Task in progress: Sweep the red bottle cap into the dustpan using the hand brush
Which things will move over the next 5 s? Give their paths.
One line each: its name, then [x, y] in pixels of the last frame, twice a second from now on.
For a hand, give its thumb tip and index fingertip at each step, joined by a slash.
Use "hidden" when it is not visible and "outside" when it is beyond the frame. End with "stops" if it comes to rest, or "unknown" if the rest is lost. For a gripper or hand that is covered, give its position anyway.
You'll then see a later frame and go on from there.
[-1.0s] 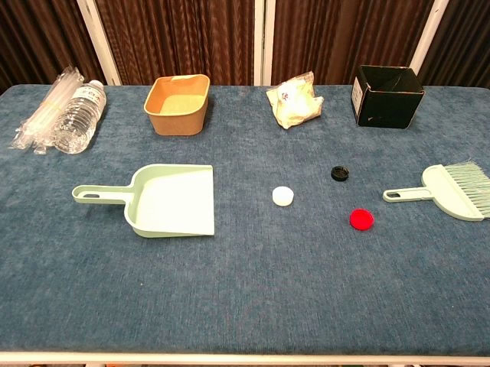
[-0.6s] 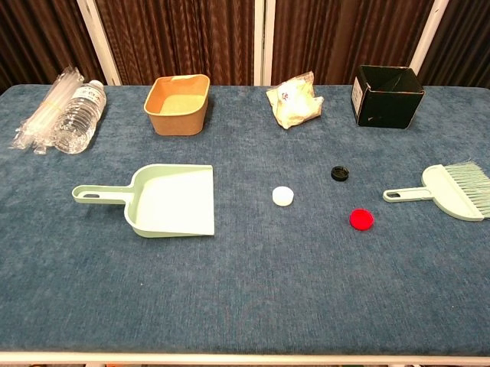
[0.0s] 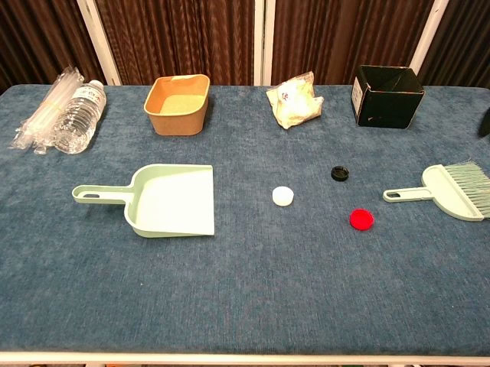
pale green hand brush: [453, 193] [453, 193] [453, 193] [453, 192] [456, 186] [469, 136] [482, 79] [482, 94] [478, 106] [469, 131] [388, 165]
pale green dustpan: [163, 200] [163, 200] [163, 200] [163, 200] [163, 200] [163, 200] [163, 200] [163, 200] [163, 200] [166, 201] [182, 198]
left robot hand: outside outside outside outside outside outside [45, 192]/[73, 149] [95, 208]/[103, 180] [98, 206]/[98, 186] [102, 205]/[100, 186] [118, 197]/[118, 177]
right robot hand: [488, 164]/[480, 135] [426, 197]/[406, 175] [419, 202]/[400, 182] [413, 202]/[403, 188] [422, 195]/[406, 180] [442, 140]/[421, 119] [452, 79]/[441, 56] [453, 96]/[443, 74] [449, 108]/[437, 86] [439, 126]/[428, 106] [358, 154]/[348, 136]

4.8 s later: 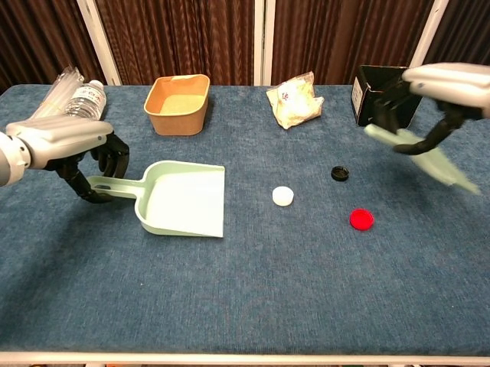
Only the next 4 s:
pale green hand brush: [425, 158] [332, 175] [253, 187] [340, 182] [321, 197] [246, 182] [273, 161] [367, 158] [390, 191]
pale green dustpan: [174, 197] [194, 199] [216, 199] [224, 203] [229, 205] [236, 208] [237, 206] [234, 209] [234, 209]
red bottle cap: [361, 219] [361, 219] [360, 222] [360, 222] [330, 227] [266, 231] [233, 225] [217, 229] [217, 229]
white bottle cap: [283, 196] [283, 196] [262, 209] [268, 213] [272, 215] [249, 215] [228, 207] [214, 210] [214, 210]
black bottle cap: [340, 174] hidden [251, 194] [256, 199] [261, 202] [243, 201] [231, 192] [223, 194] [223, 194]
left robot hand: [109, 198]/[109, 178] [130, 194]/[132, 175] [153, 193]/[154, 173] [161, 195]/[162, 174] [167, 197]/[166, 176] [173, 200]/[173, 178] [175, 190]/[176, 169] [171, 171]/[176, 158] [87, 125]/[92, 99]
right robot hand: [394, 148]/[382, 128] [304, 164]/[296, 148] [225, 172]/[215, 151] [318, 168]/[308, 148] [294, 181]/[287, 160] [225, 168]/[221, 146] [251, 146]/[249, 123] [340, 151]/[329, 130] [386, 178]/[362, 151]

